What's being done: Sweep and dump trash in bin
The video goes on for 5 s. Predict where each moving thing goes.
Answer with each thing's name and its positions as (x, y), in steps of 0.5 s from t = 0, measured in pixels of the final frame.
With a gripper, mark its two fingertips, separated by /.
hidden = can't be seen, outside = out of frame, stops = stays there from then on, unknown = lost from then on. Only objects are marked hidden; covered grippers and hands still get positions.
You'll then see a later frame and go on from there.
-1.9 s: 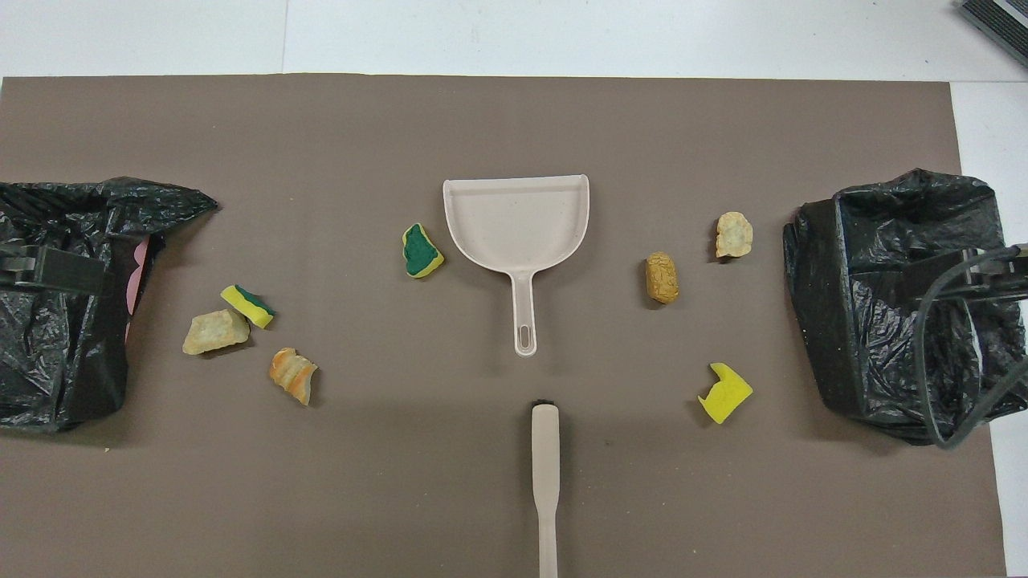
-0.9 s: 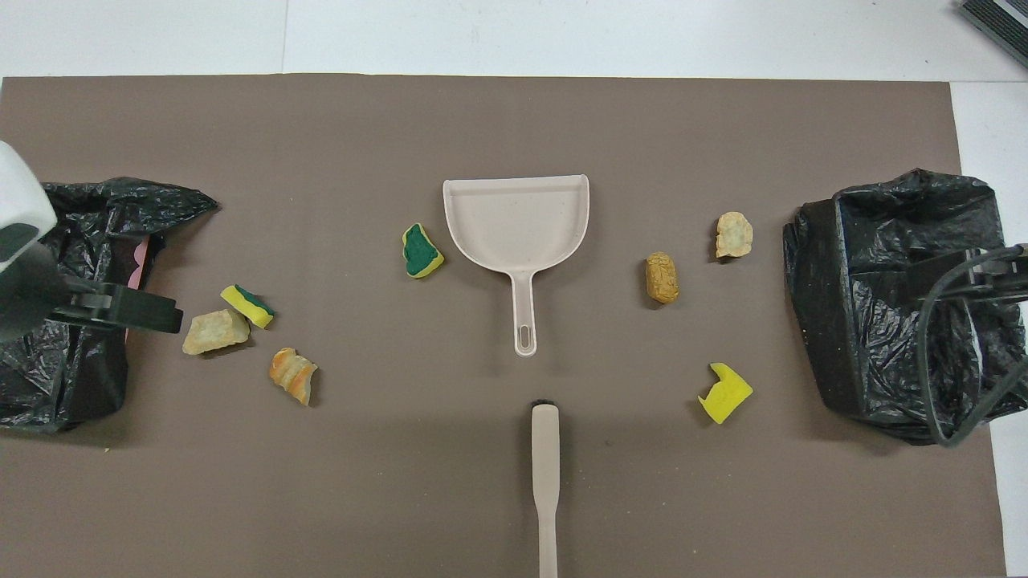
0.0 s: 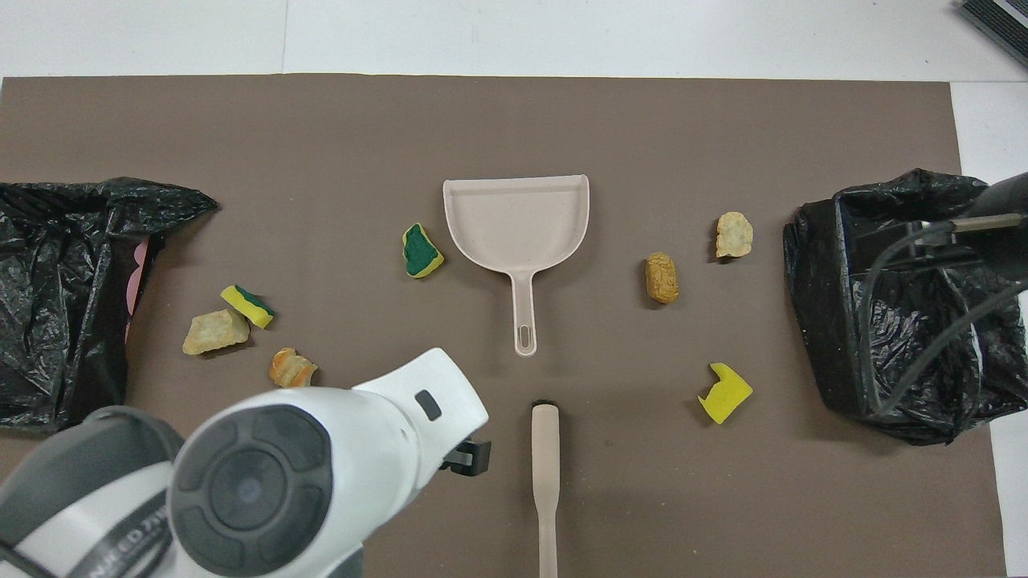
beige dustpan: (517, 238) (517, 238) (517, 238) (517, 238) (517, 238) (513, 226) (535, 184) (542, 196) (543, 235) (544, 255) (537, 260)
beige hand brush: (546, 495) (546, 495) (546, 495) (546, 495) (545, 495) (526, 490) (460, 431) (341, 349) (230, 318) (206, 340) (256, 352)
small yellow and green sponge piece: (247, 305) (247, 305) (247, 305) (247, 305) (247, 305) (247, 305) (247, 305) (247, 305) hidden (252, 302) (285, 290)
robot's left gripper: (460, 442)/(380, 428) (546, 514)/(472, 501) (571, 571)/(505, 558) (577, 552)/(517, 540) (566, 543)/(528, 537) (536, 530)/(519, 529) (476, 469)/(459, 472) (368, 388)/(350, 393) (255, 351)/(238, 359) (209, 386)/(189, 390) (274, 384)/(256, 388)
robot's right gripper: (946, 256)/(854, 261) (762, 237)/(683, 240) (619, 253)/(553, 254) (564, 303)/(512, 307) (547, 315)/(510, 319) (542, 307)/(522, 310) (592, 261)/(575, 269) (632, 238)/(621, 254) (641, 234)/(640, 254) (638, 230)/(640, 249) (631, 234)/(633, 253)

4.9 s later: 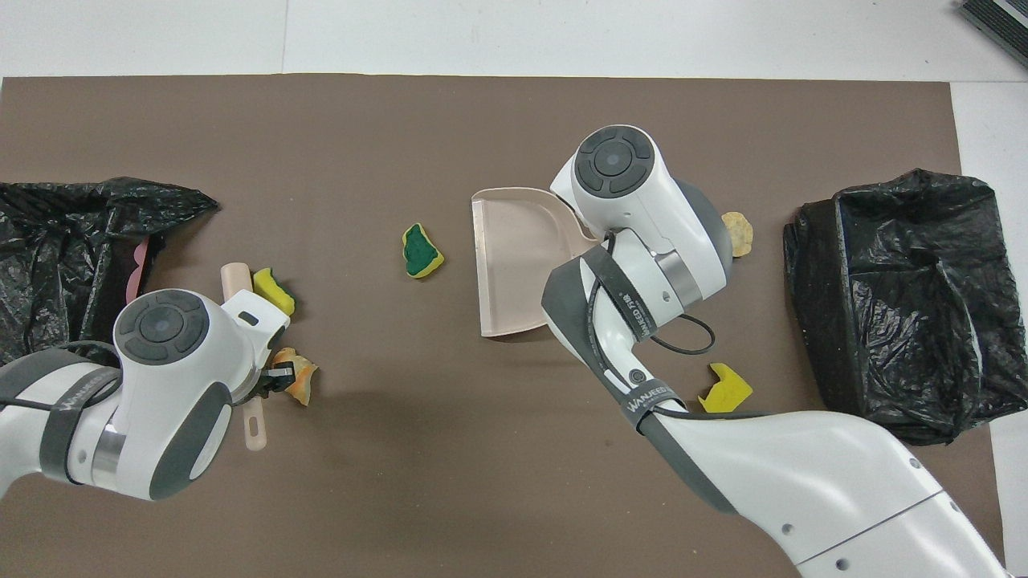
beige hand brush: (244, 353) (330, 344) (318, 389) (314, 424) (343, 396) (377, 350) (436, 327) (515, 339) (456, 317) (424, 297) (470, 312)
green and yellow sponge chunk: (421, 252) (421, 252) (421, 252) (421, 252) (421, 252) (438, 242) (492, 219) (527, 212) (529, 208) stops
small yellow and green sponge piece: (273, 292) (356, 278) (376, 275) (376, 275) (376, 275) (397, 252) (450, 228) (459, 218) (459, 218) (459, 216) (486, 207)
tan bread chunk: hidden (373, 321) (373, 321) (373, 321) (387, 317) (415, 306) (471, 300) (551, 276) stops
orange striped croissant piece: (292, 376) hidden hidden (312, 376) (347, 339) (388, 297) (453, 275) (523, 270) (517, 269) stops
robot's left gripper: (258, 388)/(240, 391) (365, 380)/(348, 384) (353, 404)/(337, 416) (342, 466)/(327, 478) (371, 423)/(355, 431) (392, 380)/(377, 385) (455, 359)/(440, 363) (540, 371)/(524, 375) (466, 344)/(450, 349) (425, 322)/(409, 326) (480, 350)/(463, 351)

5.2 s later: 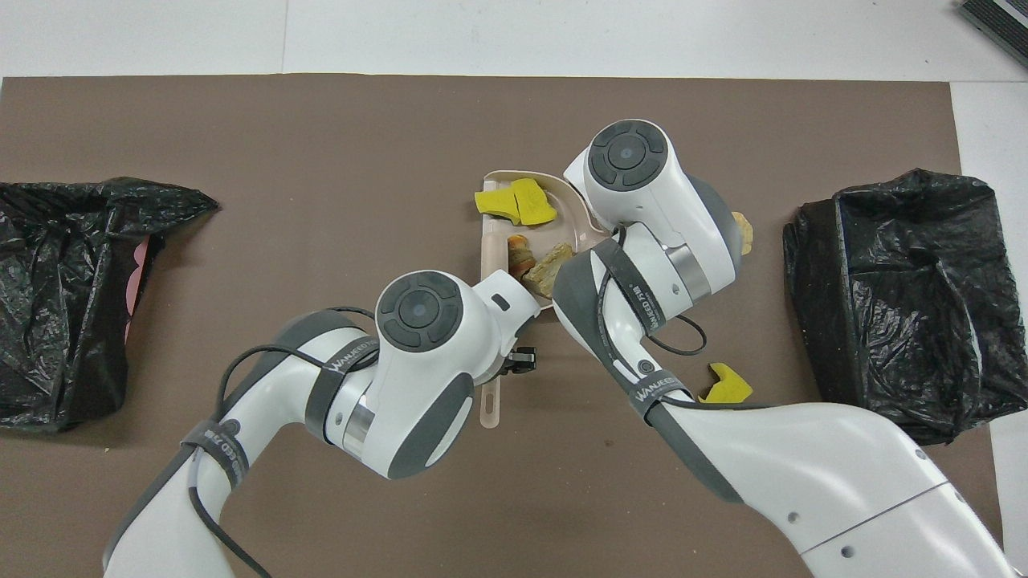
beige dustpan: (543, 244) (544, 243) (564, 229) (627, 245) (760, 275) (926, 289) (991, 307) (991, 318) (994, 323) (1007, 316) (981, 298)
beige hand brush: (493, 321) (475, 321) (423, 363) (467, 435) (503, 467) stops
green and yellow sponge chunk: (533, 202) (535, 201) (556, 187) (616, 199) (749, 224) (917, 239) (992, 257) (987, 272) (958, 289) (953, 306) (957, 310)
small yellow and green sponge piece: (498, 204) (499, 203) (519, 188) (576, 204) (705, 231) (872, 244) (940, 268) (916, 287) (908, 294) stops
tan bread chunk: (549, 271) (551, 271) (577, 262) (644, 279) (780, 310) (942, 329) (1014, 343) (1008, 351) (934, 356) (895, 344) (895, 344)
orange striped croissant piece: (520, 262) (522, 261) (541, 253) (603, 273) (733, 302) (891, 317) (963, 332) (956, 341) (925, 368) (932, 400) (932, 400)
robot's left gripper: (503, 364)/(486, 364) (479, 350)/(462, 352) (435, 387)/(417, 394) (485, 469)/(468, 473) (515, 504)/(498, 506) (512, 467)/(457, 476) (468, 397)/(407, 404) (375, 321)/(310, 331) (254, 288)/(183, 297) (192, 273)/(109, 276) (172, 269)/(87, 274)
robot's right gripper: (638, 231)/(638, 250) (638, 230)/(638, 249) (662, 221)/(662, 240) (736, 226)/(739, 247) (898, 259)/(901, 282) outside outside outside outside outside outside

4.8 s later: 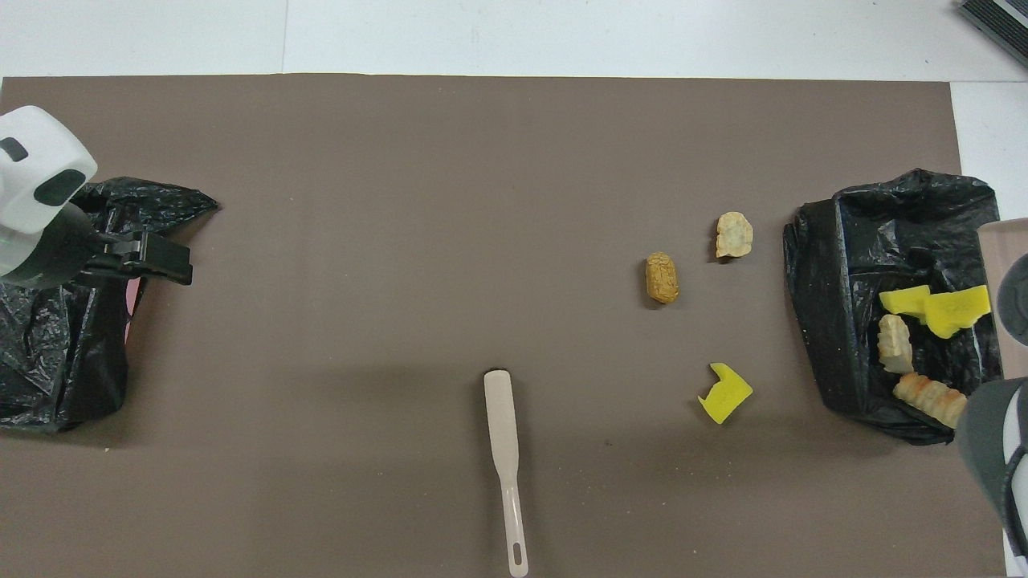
beige dustpan: (1015, 308) (938, 285) (852, 256) (726, 199) (616, 161) (530, 167) (511, 178) (501, 187) stops
robot's left gripper: (182, 272)/(98, 275) (139, 263)/(52, 271) (124, 264)/(34, 272) (105, 268)/(13, 277) (101, 275)/(7, 281) (92, 276)/outside (102, 277)/(9, 282) (107, 288)/(15, 294) (115, 291)/(22, 295) (105, 290)/(11, 295) (94, 290)/(0, 296)
robot's right gripper: outside outside (1025, 291)/(1012, 319) (839, 272)/(818, 291) (670, 245)/(647, 253) (546, 260)/(525, 262) (515, 261)/(495, 260) (508, 268)/(489, 267) (513, 266)/(492, 267) (530, 257)/(490, 258) (575, 314)/(522, 317)

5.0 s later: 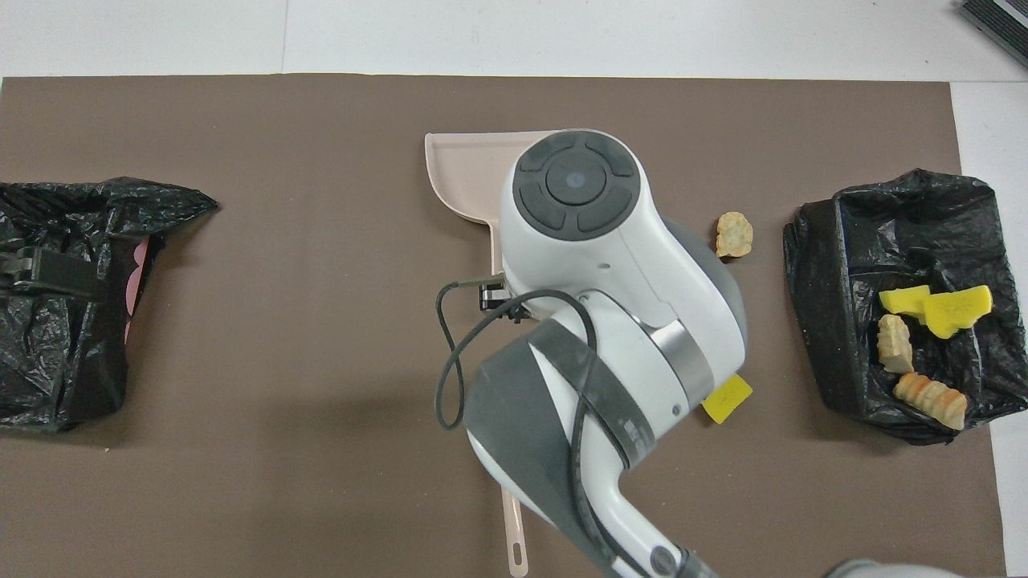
beige dustpan: (498, 191) (498, 191) (498, 191) (498, 191) (498, 191) (498, 191) (498, 191) (493, 190) (453, 184) (447, 208) (462, 242)
beige hand brush: (504, 466) (504, 466) (504, 466) (504, 466) (504, 466) (504, 466) (506, 466) (557, 453) (643, 443) (726, 439) (761, 454)
robot's left gripper: (94, 290)/(0, 296) (94, 290)/(0, 296) (132, 266)/(39, 266) (281, 240)/(203, 229) (429, 243)/(362, 237) (503, 254)/(441, 254) (527, 253)/(470, 257) (506, 243)/(487, 244) (447, 237)/(427, 233) (411, 252)/(395, 239) (399, 271)/(390, 252)
robot's right gripper: (575, 316)/(522, 319) (577, 415)/(514, 418) (568, 479)/(500, 484) (549, 508)/(485, 515) (546, 528)/(486, 535) (536, 526)/(494, 530) (523, 527)/(506, 529) (562, 521)/(544, 520) (646, 508)/(628, 502) (714, 499)/(697, 489) (739, 510)/(723, 500)

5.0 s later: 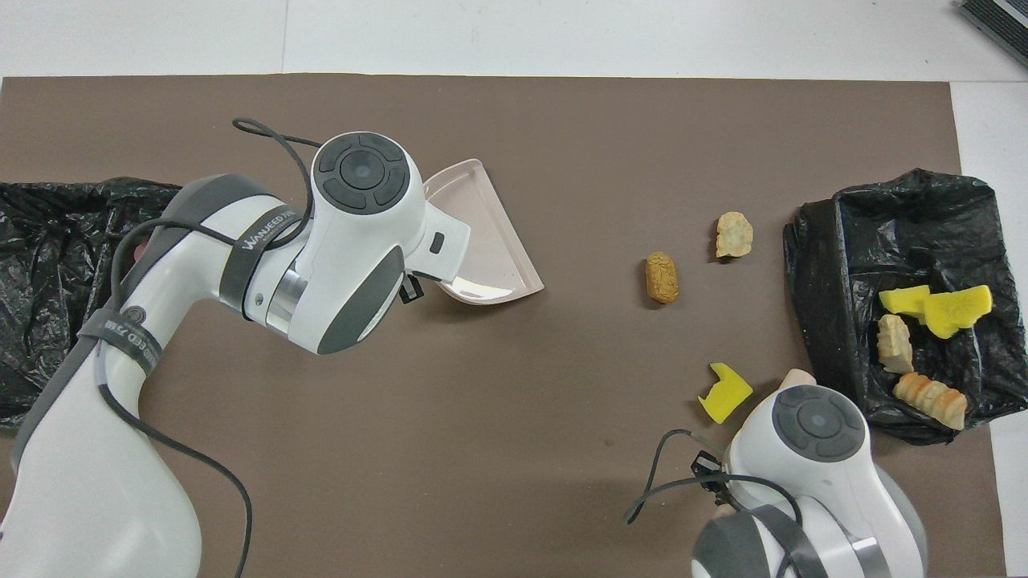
beige dustpan: (463, 242) (493, 286) (514, 317) (514, 319) (509, 323) (510, 323) (514, 316) stops
beige hand brush: (761, 454) (715, 403) (675, 360) (645, 353) (604, 395) (600, 381) (657, 319) (743, 271) (790, 257) (716, 285) (606, 335)
yellow notched sponge piece: (724, 393) (688, 352) (650, 318) (610, 316) (561, 355) (540, 359) (547, 340) (549, 332) (549, 332) (549, 332) (540, 337)
golden brown nugget: (662, 278) (662, 278) (652, 273) (622, 261) (602, 265) (602, 265) (602, 265) (602, 265) (602, 265) (602, 265) (539, 276)
pale round bread piece: (734, 234) (734, 234) (734, 234) (734, 234) (734, 234) (734, 234) (734, 234) (734, 234) (734, 234) (678, 249) (571, 307)
robot's left gripper: (399, 271)/(391, 253) (430, 313)/(426, 293) (439, 338)/(436, 318) (441, 347)/(435, 328) (442, 360)/(434, 342) (444, 359)/(436, 341) (445, 354)/(436, 336) stops
robot's right gripper: (739, 511)/(722, 500) (693, 485)/(676, 477) (673, 402)/(657, 396) (661, 405)/(645, 404) (635, 457)/(619, 463) (632, 434)/(616, 441) (671, 383)/(654, 389) (775, 316)/(757, 318) (812, 309)/(793, 310) (743, 330)/(727, 333) (638, 385)/(622, 391)

